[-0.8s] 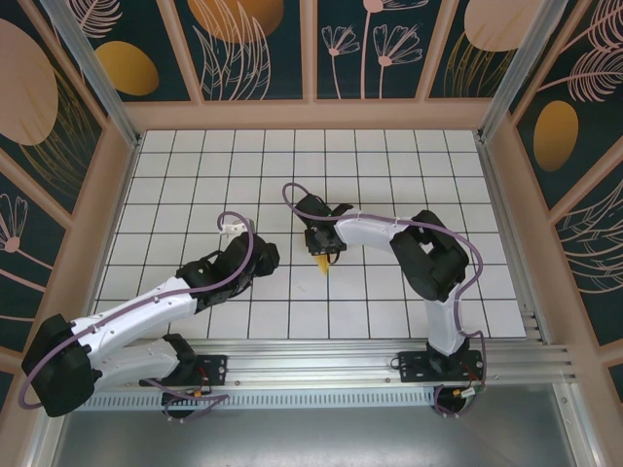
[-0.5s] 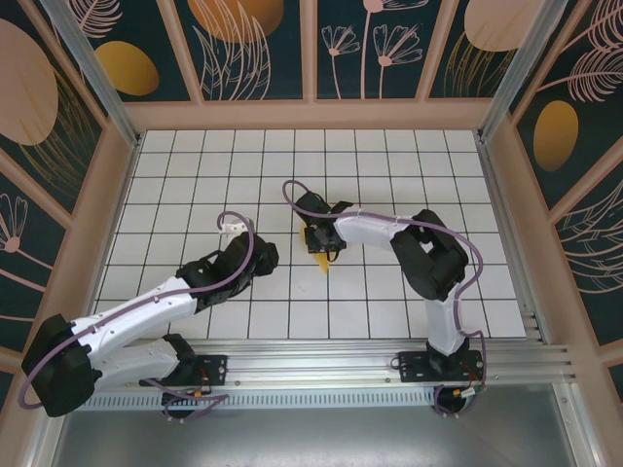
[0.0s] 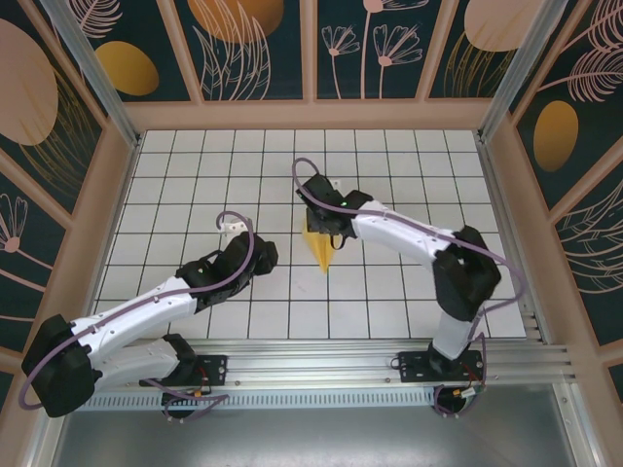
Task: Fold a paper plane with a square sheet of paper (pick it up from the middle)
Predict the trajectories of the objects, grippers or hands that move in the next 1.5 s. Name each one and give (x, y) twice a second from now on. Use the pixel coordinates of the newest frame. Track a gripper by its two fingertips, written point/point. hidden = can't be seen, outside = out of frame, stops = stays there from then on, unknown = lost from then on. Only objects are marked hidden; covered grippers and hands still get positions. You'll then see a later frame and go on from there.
robot's left gripper: (250, 252)/(269, 248) (202, 236)/(237, 224) (162, 234)/(195, 217) (159, 226)/(194, 213)
robot's right gripper: (317, 220)/(335, 219) (411, 204)/(437, 213) (419, 218)/(444, 223) (425, 211)/(450, 214)

